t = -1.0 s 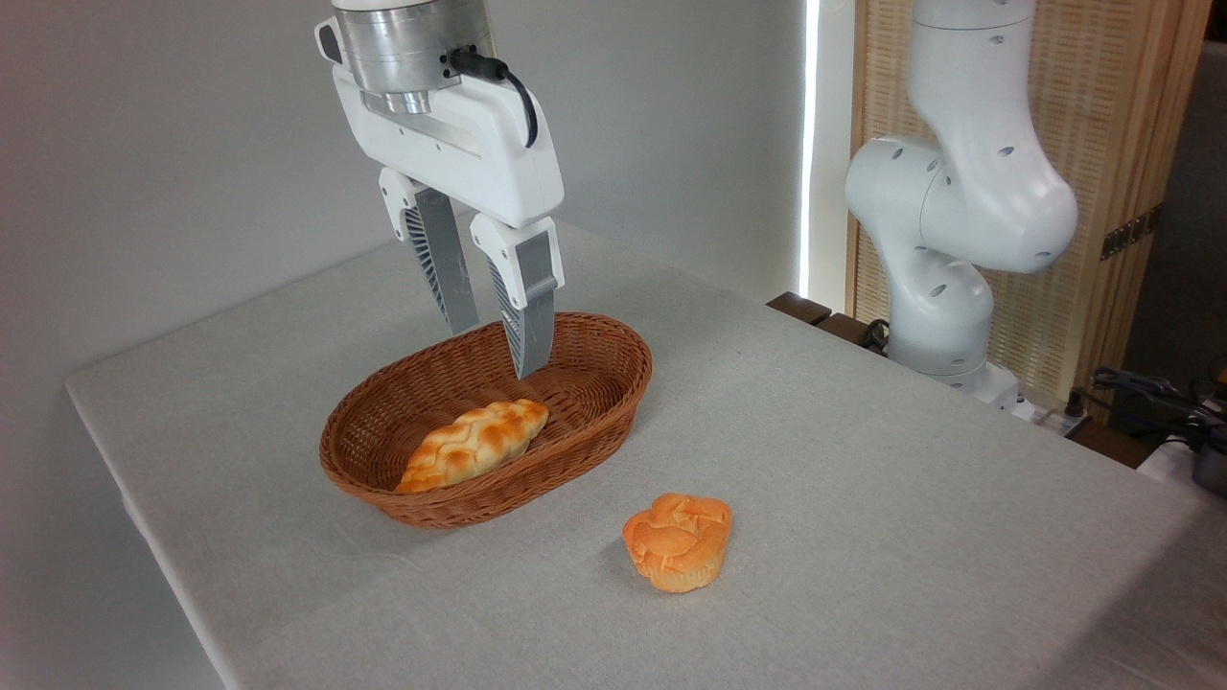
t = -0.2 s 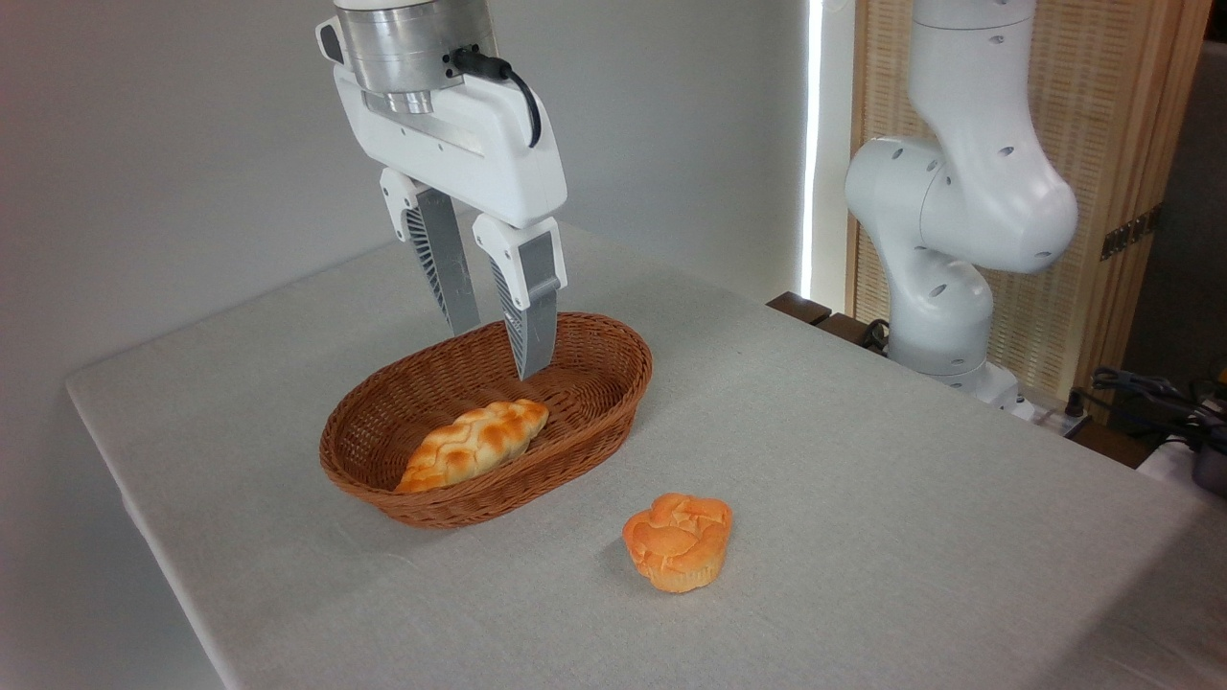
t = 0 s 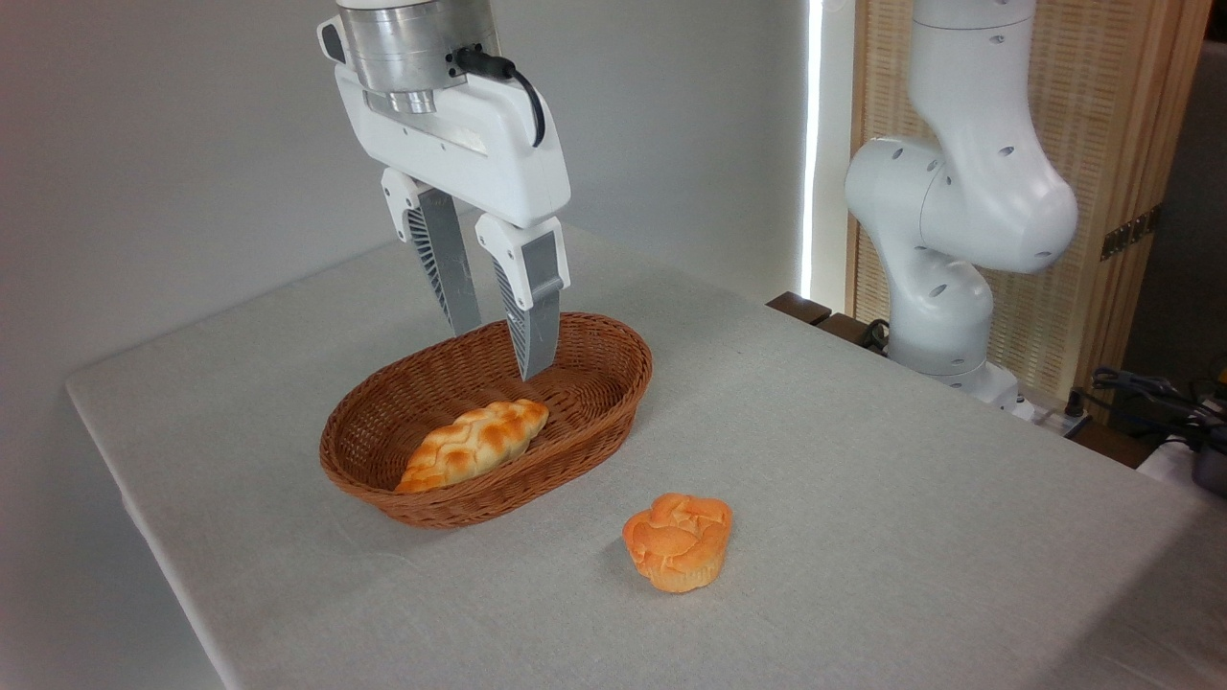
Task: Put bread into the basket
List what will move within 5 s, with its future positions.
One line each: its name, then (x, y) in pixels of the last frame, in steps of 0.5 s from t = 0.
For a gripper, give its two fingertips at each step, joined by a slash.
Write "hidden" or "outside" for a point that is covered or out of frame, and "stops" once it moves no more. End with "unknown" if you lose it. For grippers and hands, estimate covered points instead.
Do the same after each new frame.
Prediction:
orange muffin-shaped bread: (677, 542) (677, 542) (677, 542) (677, 542) (676, 541) (677, 540) (689, 512) (673, 447) (601, 400) (529, 353) (542, 369)
robot gripper: (470, 332)/(537, 376) (520, 322)/(592, 364) (633, 391)/(702, 439) (650, 456)/(698, 515) (664, 505)/(698, 562) (668, 520)/(698, 564) (679, 488)/(707, 524) (663, 419)/(692, 453) (591, 380)/(621, 406) (520, 341)/(550, 358) (510, 338)/(558, 362)

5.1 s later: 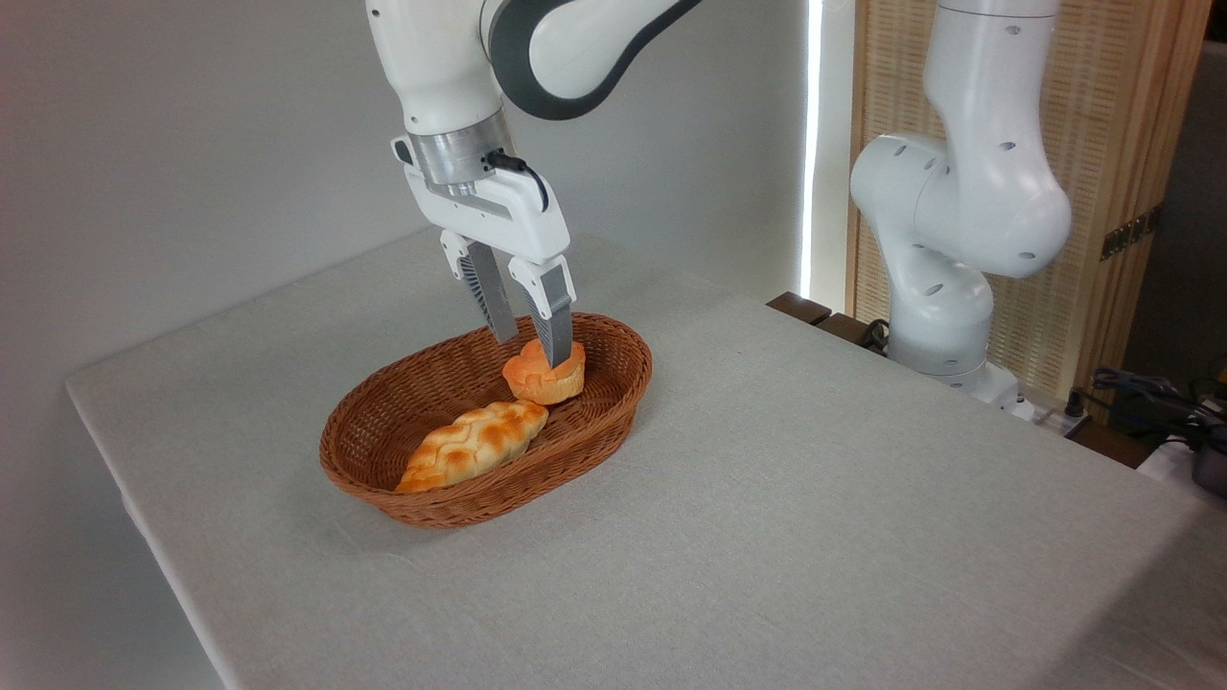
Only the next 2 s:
robot gripper: (508, 337)/(560, 362) (475, 292)/(541, 329) (466, 277)/(534, 319) (458, 282)/(524, 323) (453, 286)/(518, 326)

